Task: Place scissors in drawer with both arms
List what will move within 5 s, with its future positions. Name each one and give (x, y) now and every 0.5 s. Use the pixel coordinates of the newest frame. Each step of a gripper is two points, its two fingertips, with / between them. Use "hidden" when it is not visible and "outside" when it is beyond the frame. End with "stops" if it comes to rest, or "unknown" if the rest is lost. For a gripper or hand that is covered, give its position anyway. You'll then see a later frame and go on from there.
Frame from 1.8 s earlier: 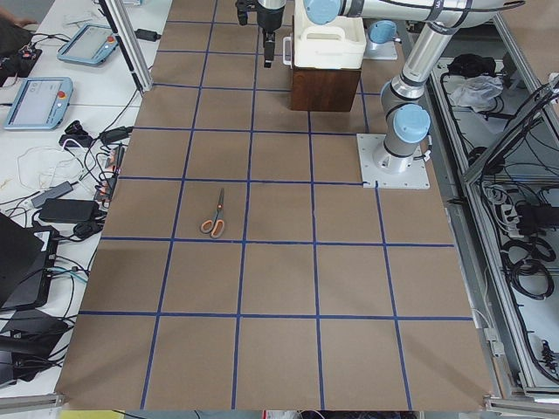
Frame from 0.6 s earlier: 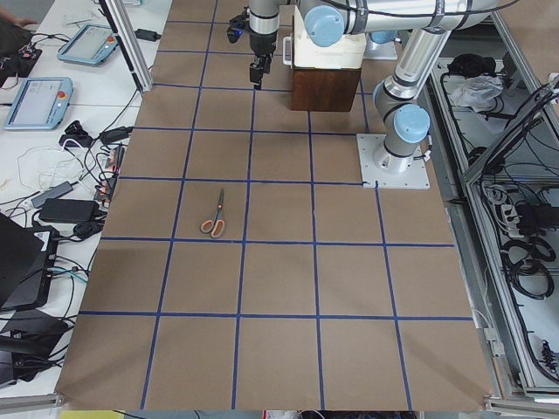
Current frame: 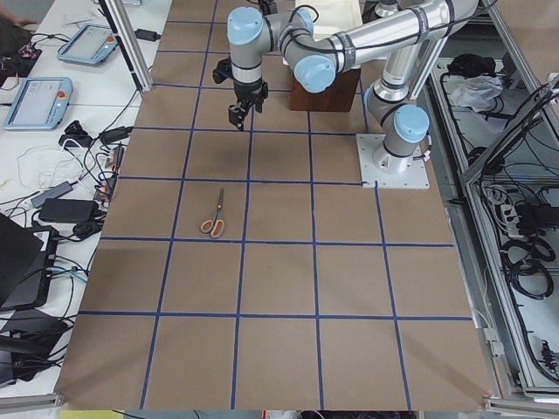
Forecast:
robot's left gripper: (241, 133)/(257, 117) (228, 170)/(252, 159) (215, 191)/(242, 190) (214, 199)/(239, 204) (210, 206)/(235, 209) (205, 207)/(230, 209) (205, 210)/(230, 211) (207, 212)/(231, 213) (208, 214)/(230, 216) (214, 216)/(224, 218) (213, 216)/(223, 217)
robot's right gripper: (275, 33)/(267, 25) (277, 41)/(259, 40) (280, 47)/(260, 50) (281, 53)/(262, 58) (285, 51)/(265, 57) (285, 50)/(265, 56) (286, 51)/(267, 58) (289, 49)/(270, 56) (289, 52)/(271, 59) (287, 55)/(272, 60) (283, 57)/(271, 61)

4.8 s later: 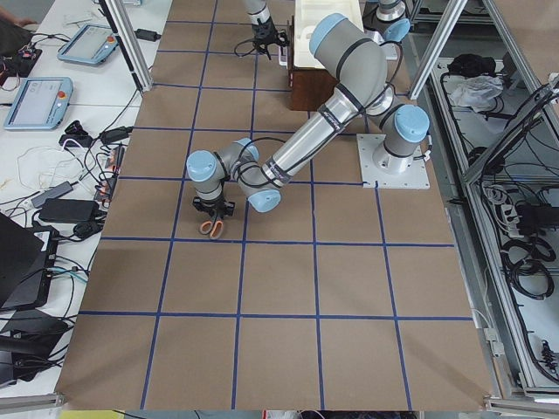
orange-handled scissors: (214, 218) (213, 214) (211, 210) (213, 201) (214, 192) (215, 185) (216, 184) stops
wooden drawer with white handle: (309, 58) (304, 58) (299, 58) (295, 58) (292, 58) (287, 58) (282, 58) (277, 58) (273, 58) stops
robot's left gripper: (214, 216)/(223, 218) (211, 213)/(221, 215) (211, 207)/(221, 209) (211, 204)/(221, 206) (213, 195)/(223, 196) (214, 183)/(225, 185) stops
robot's right gripper: (285, 56)/(271, 61) (278, 59)/(268, 62) (272, 57)/(259, 60) (274, 55)/(256, 60) (269, 56)/(256, 59) (263, 57)/(250, 59) (256, 58)/(243, 60) (252, 58)/(239, 60) (248, 59)/(236, 61) (245, 61)/(233, 62) (243, 61)/(231, 63)

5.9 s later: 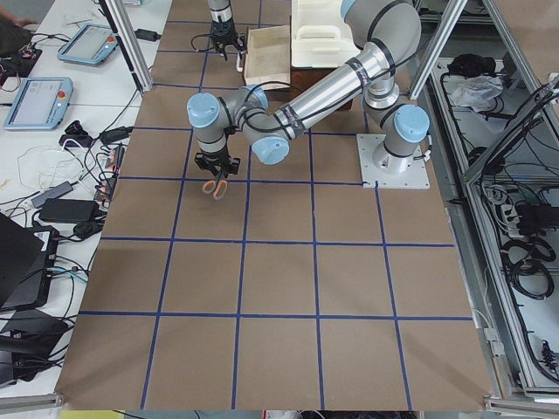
orange-handled scissors: (218, 178) (219, 176) (223, 161) (234, 123) (245, 84) (255, 56) (260, 55) (266, 54) (267, 58) (269, 62) (270, 64)
robot's left gripper: (217, 176)/(228, 177) (217, 175)/(228, 176) (219, 167)/(229, 169) (226, 121)/(236, 121) (240, 75)/(250, 75) (251, 58)/(260, 58) (256, 51)/(265, 51) (261, 56)/(270, 55) (265, 60)/(273, 59) (267, 62)/(275, 61) (263, 61)/(279, 59)
robot's right gripper: (241, 61)/(228, 63) (241, 58)/(225, 60) (245, 36)/(225, 36) outside outside outside outside outside outside stops

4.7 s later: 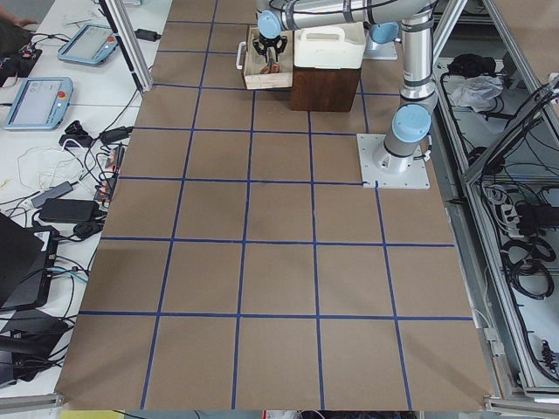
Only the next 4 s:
robot's left gripper: (267, 63)/(276, 62) (259, 55)/(277, 54) (241, 40)/(262, 39) (242, 44)/(261, 36) (256, 61)/(265, 44) (265, 68)/(266, 51) (269, 70)/(268, 52) (266, 67)/(266, 48) (265, 65)/(265, 46)

